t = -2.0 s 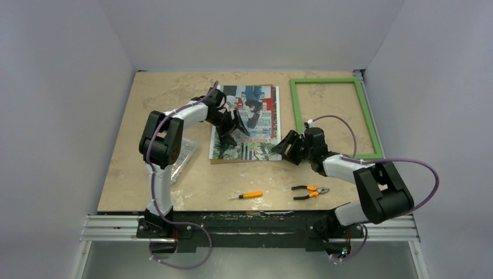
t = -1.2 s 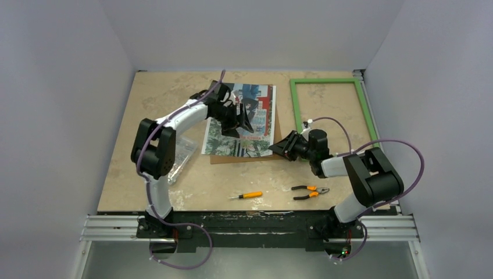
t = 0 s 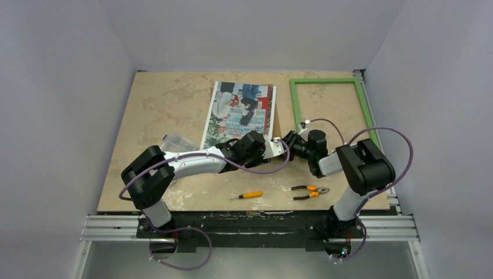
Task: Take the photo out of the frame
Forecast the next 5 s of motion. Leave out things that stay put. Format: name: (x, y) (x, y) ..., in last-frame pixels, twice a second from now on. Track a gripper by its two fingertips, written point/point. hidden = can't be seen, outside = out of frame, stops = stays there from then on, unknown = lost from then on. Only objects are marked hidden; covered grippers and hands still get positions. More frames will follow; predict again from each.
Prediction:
robot's left gripper: (251, 145)/(255, 157) (252, 149)/(255, 157) (252, 147)/(254, 152) (252, 147)/(253, 151) (252, 147)/(253, 151) (252, 147)/(253, 150) (252, 147)/(253, 150) (258, 145)/(263, 159) (210, 102)/(227, 104) (200, 129)/(213, 122) (201, 123)/(215, 116)
robot's right gripper: (267, 148)/(268, 150) (267, 147)/(268, 149) (267, 148)/(269, 151) (274, 146)/(276, 151) (275, 146)/(276, 148) (273, 140)/(274, 143) (266, 139)/(267, 141) (265, 142)/(265, 142) (266, 144)/(266, 144) (266, 145)/(266, 145) (270, 145)/(270, 145)

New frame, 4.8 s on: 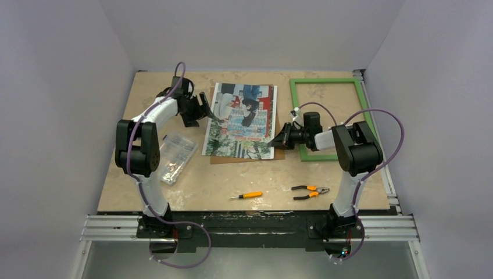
colourful printed photo: (243, 120) (243, 121) (244, 121) (247, 122) (253, 123) (258, 121) (257, 119) (270, 115) (288, 101) (279, 88) (251, 112)
robot's left gripper: (201, 125)/(214, 118) (202, 126)/(216, 119) (207, 129)/(221, 121) (209, 135)/(222, 125) (210, 136)/(223, 126) (212, 136)/(224, 126) (213, 136)/(224, 126) (213, 136)/(224, 125) (213, 136)/(224, 125) (208, 137)/(221, 127) (200, 125)/(213, 116)
robot's right gripper: (268, 145)/(268, 145) (270, 146)/(270, 146) (270, 145)/(270, 145) (274, 142)/(274, 142) (285, 138)/(285, 138) (290, 127)/(290, 127) (285, 119)/(285, 119) (296, 102)/(296, 102) (308, 68)/(308, 68) (287, 46)/(287, 46) (290, 87)/(290, 87)

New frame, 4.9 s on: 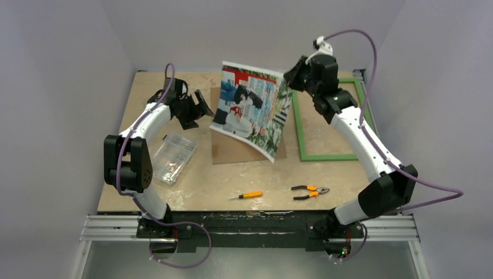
colourful printed photo: (251, 107) (252, 146) (250, 150) (251, 147) (255, 131) (253, 120) (247, 120) stops
robot's left gripper: (200, 125)/(213, 116) (214, 137)/(226, 126) (216, 140)/(227, 128) (212, 138)/(225, 128) (208, 123)/(222, 114) (211, 124)/(224, 115) (212, 123)/(225, 114) (212, 124)/(225, 115) (212, 124)/(225, 115) (210, 124)/(225, 116) (187, 107)/(206, 110)
robot's right gripper: (287, 74)/(287, 74) (294, 140)/(294, 140) (283, 157)/(286, 158) (286, 155)/(286, 155) (288, 137)/(288, 137) (280, 133)/(280, 133) (273, 135)/(273, 135) (272, 136)/(272, 136) (271, 137)/(274, 138) (277, 139)/(291, 142) (308, 130)/(333, 131)

